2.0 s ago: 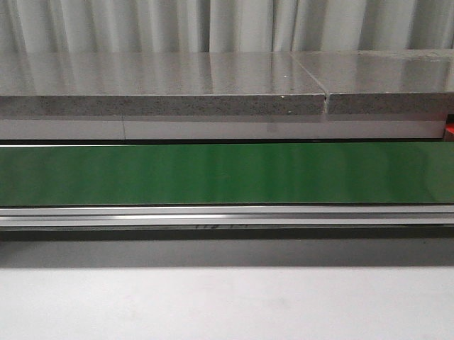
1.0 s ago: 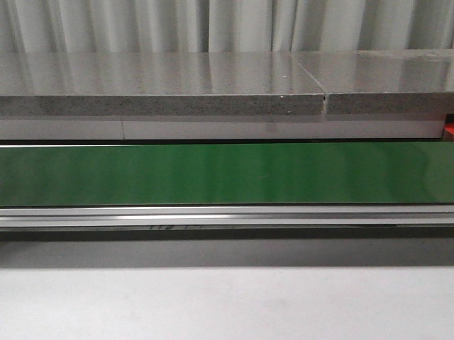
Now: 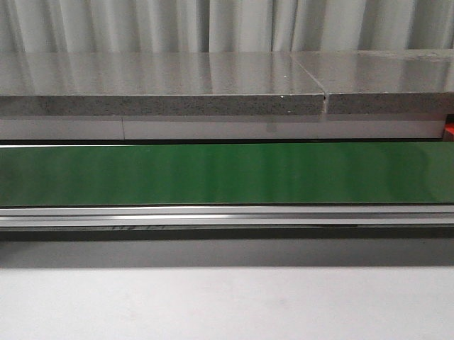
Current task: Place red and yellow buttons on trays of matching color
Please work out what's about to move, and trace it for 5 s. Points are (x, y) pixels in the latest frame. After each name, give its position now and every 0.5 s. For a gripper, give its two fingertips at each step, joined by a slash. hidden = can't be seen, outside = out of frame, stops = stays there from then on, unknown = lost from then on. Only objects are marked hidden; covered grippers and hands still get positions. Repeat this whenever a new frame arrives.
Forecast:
red push button: hidden hidden hidden hidden (1, 152) (13, 150) (32, 149) (48, 149) (69, 149) (90, 149) (111, 149)

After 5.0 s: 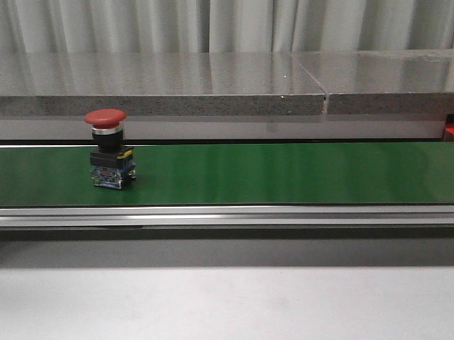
red push button: (111, 149) (132, 149) (152, 149) (171, 149) (191, 148) (211, 148) (232, 148) (253, 147) (274, 147) (297, 141) (352, 102)
yellow push button: hidden hidden hidden hidden hidden (22, 149) (37, 148) (57, 148) (78, 147) (97, 147) (117, 147)
robot's right gripper: outside outside outside outside outside outside outside (359, 56)/(409, 52) (309, 108)/(349, 99) (295, 127)/(315, 121) (346, 79)/(374, 77)

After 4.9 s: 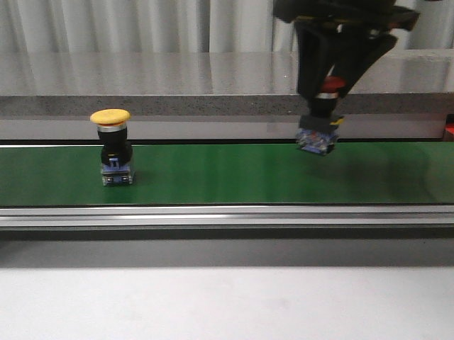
red push button: (322, 115) (441, 63) hidden hidden hidden hidden hidden hidden hidden hidden hidden
yellow push button: (113, 147) (133, 147) (152, 147) (170, 147) (187, 147) (204, 147) (224, 146) (244, 146) (266, 146) (287, 146) (306, 145)
robot's right gripper: (317, 97)/(343, 95) outside outside outside outside outside outside outside outside (453, 32)/outside (409, 54)/outside

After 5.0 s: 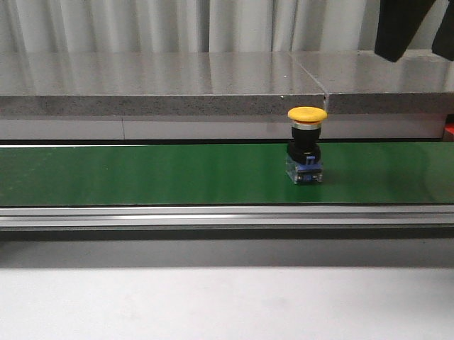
yellow push button: (306, 145) (323, 145) (343, 144) (362, 118) hidden hidden hidden hidden hidden hidden hidden
robot's right gripper: (409, 54)/outside (371, 118)/(415, 114) (330, 135)/(370, 131) (343, 118)/(370, 117) outside outside stops

